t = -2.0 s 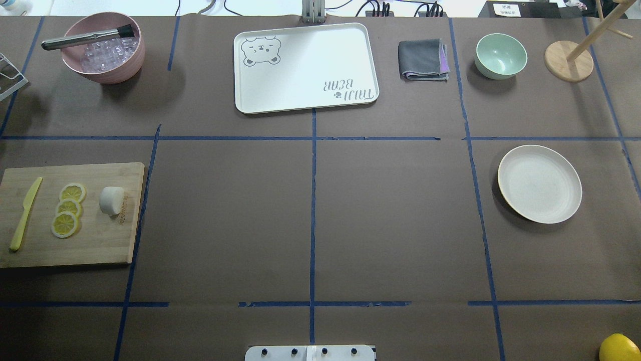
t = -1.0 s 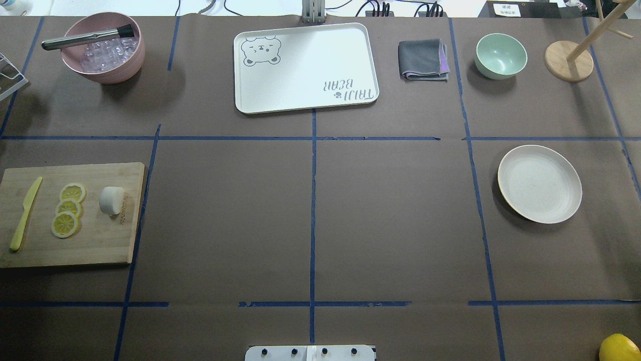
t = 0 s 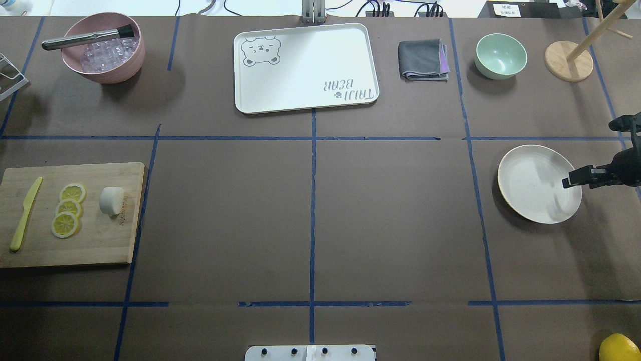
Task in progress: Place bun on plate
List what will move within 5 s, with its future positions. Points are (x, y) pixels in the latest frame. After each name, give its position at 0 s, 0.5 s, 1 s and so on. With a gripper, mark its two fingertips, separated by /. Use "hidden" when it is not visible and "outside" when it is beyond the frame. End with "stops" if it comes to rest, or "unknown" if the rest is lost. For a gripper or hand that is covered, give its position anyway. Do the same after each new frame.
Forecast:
white round plate: (540, 183) (536, 182) (506, 172) (412, 165) (335, 172) (316, 191) (309, 199) stops
robot's right gripper: (563, 184)/(589, 184) (573, 187)/(575, 187) (544, 168)/(546, 168) (449, 155)/(451, 155) (373, 172)/(374, 172) (348, 195)/(351, 195) (350, 186)/(370, 187) (430, 120)/(467, 121) (562, 90)/(598, 81) outside outside

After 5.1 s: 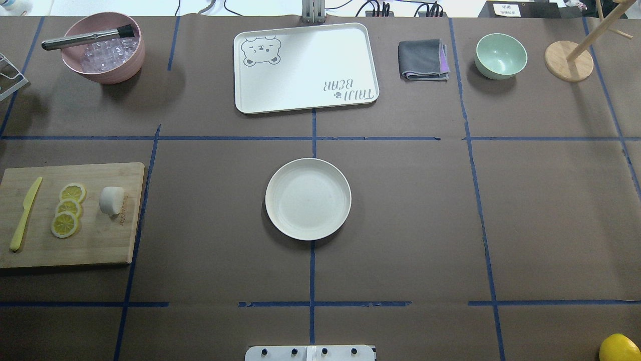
white bun: (112, 201) (112, 201) (112, 201) (112, 201) (116, 201) (176, 190) (238, 187) (299, 198) (306, 206) stops
robot's left gripper: outside (8, 153)/(47, 155) (69, 186)/(107, 186) (90, 198)/(125, 200) (108, 201)/(120, 201) (151, 181)/(160, 181) (245, 188)/(254, 187) (296, 200)/(306, 198) (297, 206)/(315, 202) (262, 186)/(301, 182) (128, 133)/(169, 139)

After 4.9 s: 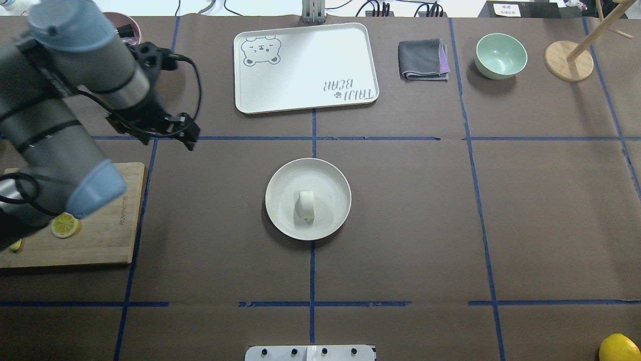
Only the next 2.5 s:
robot's left gripper: (145, 139)/(187, 145) outside outside outside outside outside

